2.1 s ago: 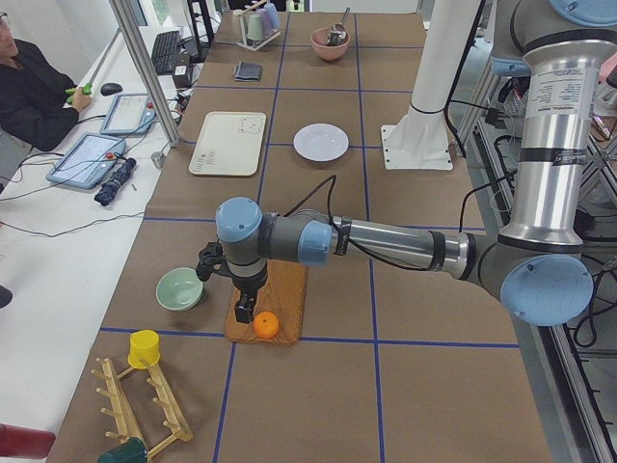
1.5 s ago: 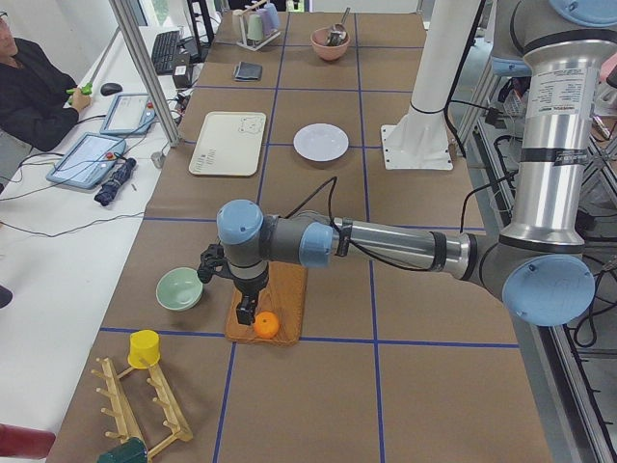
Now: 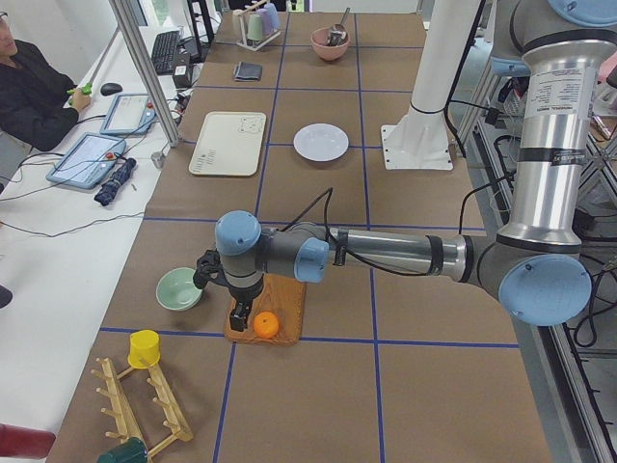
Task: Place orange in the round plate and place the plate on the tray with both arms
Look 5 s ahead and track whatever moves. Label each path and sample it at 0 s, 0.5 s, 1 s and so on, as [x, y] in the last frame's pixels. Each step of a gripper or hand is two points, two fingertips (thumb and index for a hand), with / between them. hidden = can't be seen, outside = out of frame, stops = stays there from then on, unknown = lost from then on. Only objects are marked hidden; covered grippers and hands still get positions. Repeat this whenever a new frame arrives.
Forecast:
orange: [266, 325] [266, 325] [266, 325] [266, 325] [266, 325] [266, 325] [266, 325] [264, 322] [261, 316] [252, 286] [237, 240]
human hand on the left: outside outside outside outside outside outside outside outside [28, 44]/[26, 38] [23, 42]/[21, 34] [16, 37]/[11, 28]
robot's left gripper: [244, 326]/[256, 294] [247, 324]/[256, 293] [256, 325]/[264, 295] [260, 331]/[267, 302] [254, 333]/[261, 304] [258, 334]/[265, 305] [262, 338]/[269, 310] [262, 343]/[269, 315] [261, 335]/[266, 313] [252, 306]/[258, 285] [234, 251]/[238, 232]

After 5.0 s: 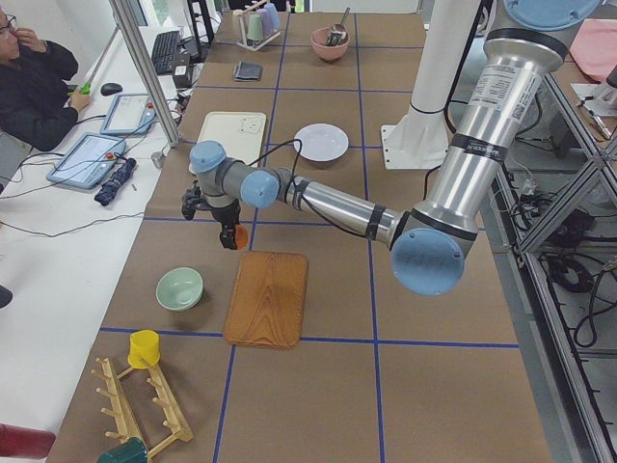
orange: [236, 236] [263, 195] [289, 154] [305, 135] [310, 138] stops
robot's left gripper: [234, 246]/[237, 227] [257, 183]/[255, 167] [295, 142]/[291, 129] [318, 144]/[314, 132] [320, 142]/[316, 131] [317, 147]/[314, 136] [321, 145]/[317, 130] [315, 136]/[312, 120] [303, 139]/[300, 122] [299, 141]/[296, 124] [297, 146]/[293, 130]
robot's right gripper: [293, 10]/[294, 4] [293, 10]/[293, 3] [292, 10]/[293, 3] [292, 10]/[292, 3] [291, 9]/[291, 3] [290, 9]/[291, 3] [289, 9]/[289, 3] [286, 17]/[286, 12] [294, 43]/[297, 38] [302, 82]/[306, 78] [309, 99]/[312, 95]

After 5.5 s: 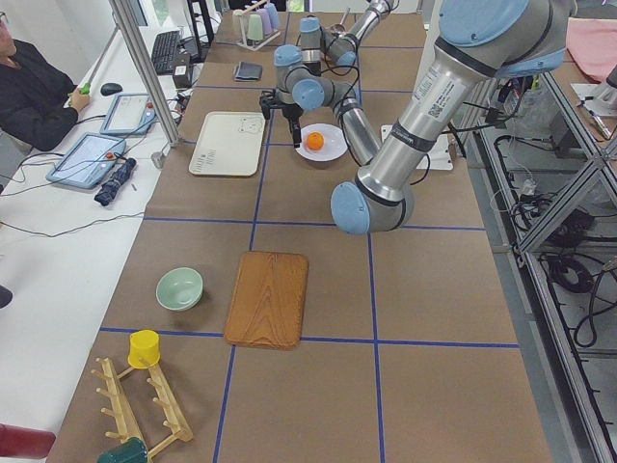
robot's right gripper: [314, 108]/[315, 105] [318, 116]/[319, 114] [322, 121]/[322, 120] [323, 127]/[322, 125] [322, 129]/[321, 127] [321, 131]/[321, 129] stops

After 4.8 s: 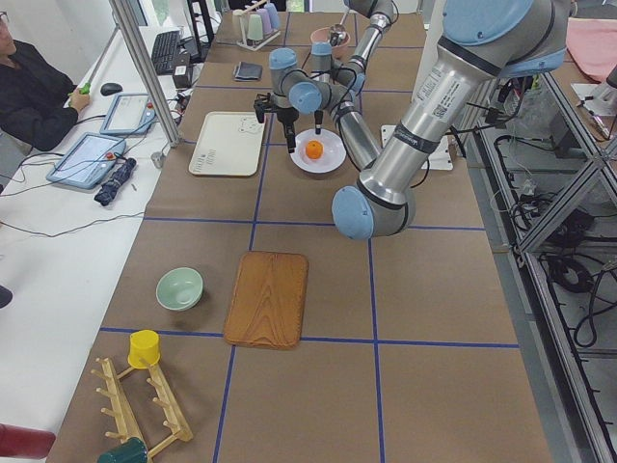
orange: [313, 150] [312, 149] [311, 153] [304, 153] [288, 145] [272, 137] [253, 128] [230, 118] [220, 119] [215, 126] [214, 132]
white round plate: [318, 150] [316, 150] [313, 149] [304, 144] [292, 136] [279, 128] [262, 120] [237, 111] [226, 112] [221, 118] [220, 124]
robot's left gripper: [291, 153]/[288, 136] [283, 155]/[282, 138] [282, 157]/[280, 140] [282, 160]/[280, 143] [281, 163]/[279, 145] [277, 169]/[277, 152] [272, 172]/[271, 154] [269, 175]/[269, 157] stops
robot's right gripper: [318, 133]/[318, 132] [316, 129]/[316, 129] [312, 126]/[312, 126] [306, 119]/[307, 119] [298, 113]/[298, 113] [284, 103]/[284, 104] [264, 92]/[265, 93] [247, 90]/[248, 90] [234, 99]/[235, 99] [233, 105]/[234, 106] [239, 112]/[239, 112]

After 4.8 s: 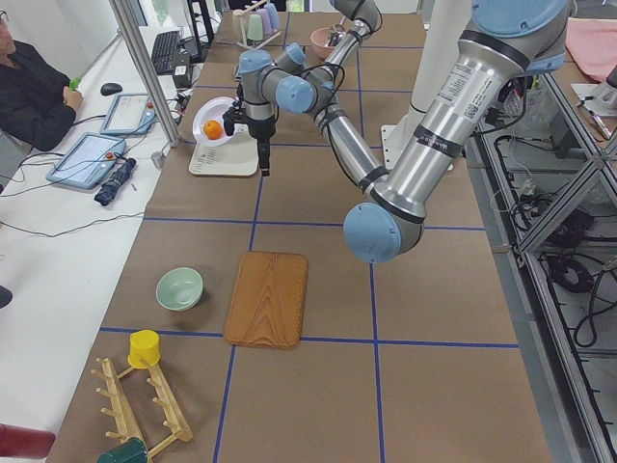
orange: [212, 129] [217, 135] [221, 140] [224, 143] [226, 142] [228, 141] hidden hidden hidden hidden hidden
white round plate: [218, 122] [222, 127] [226, 133] [229, 136] [231, 136] [232, 135] hidden hidden hidden hidden hidden
robot's left gripper: [265, 176]/[265, 158] [265, 176]/[264, 159] [264, 176]/[264, 159] [264, 176]/[264, 159] [264, 176]/[264, 159] [263, 176]/[263, 158] [260, 177]/[262, 159] [258, 193]/[263, 174] [248, 231]/[256, 207] [241, 272]/[245, 243] [248, 311]/[252, 278]
robot's right gripper: [236, 109]/[237, 109] [240, 114]/[241, 114] [243, 116]/[243, 116] [244, 118]/[245, 118] [241, 113]/[250, 118] [249, 110]/[260, 107] [260, 90]/[267, 82] [270, 64]/[272, 52] [280, 32]/[278, 22] [290, 14]/[290, 6] [294, 11]/[293, 3]

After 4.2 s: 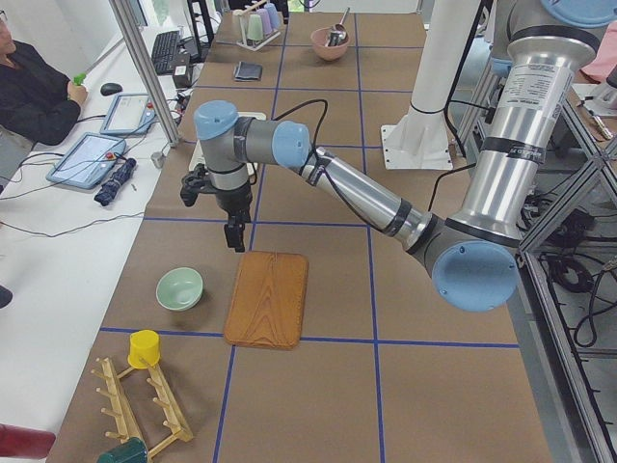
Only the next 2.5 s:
robot's left gripper: [242, 248]/[248, 221] [244, 288]/[248, 257] [255, 322]/[259, 288] [268, 329]/[269, 295] [270, 336]/[271, 301] [270, 336]/[270, 302]
robot's right gripper: [285, 23]/[283, 13] [292, 12]/[292, 4] [295, 11]/[295, 3] stops

